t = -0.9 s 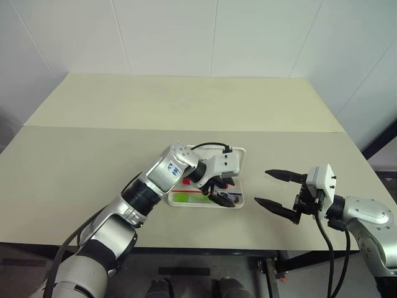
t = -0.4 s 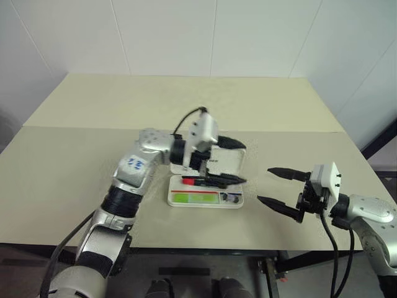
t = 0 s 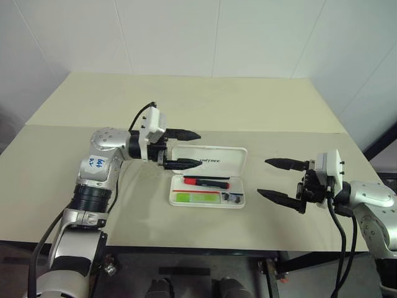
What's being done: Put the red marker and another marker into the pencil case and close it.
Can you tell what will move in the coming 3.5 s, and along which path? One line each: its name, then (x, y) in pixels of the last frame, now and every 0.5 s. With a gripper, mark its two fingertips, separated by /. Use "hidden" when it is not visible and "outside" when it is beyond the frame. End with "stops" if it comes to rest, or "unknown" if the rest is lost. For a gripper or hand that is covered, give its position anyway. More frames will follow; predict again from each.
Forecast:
white pencil case: (207, 177) (207, 177) (207, 177) (207, 182) (207, 188) (207, 191) stops
left gripper: (201, 137)/(202, 163) (175, 124)/(175, 125) (172, 137)/(171, 138) (182, 156)/(181, 158) (191, 175)/(190, 177) (197, 186)/(196, 189) (190, 173)/(188, 183) (183, 160)/(181, 177)
right gripper: (265, 161)/(257, 190) (262, 161)/(256, 191) (262, 161)/(256, 189) (268, 159)/(263, 188) (273, 157)/(270, 186) (277, 156)/(273, 184) stops

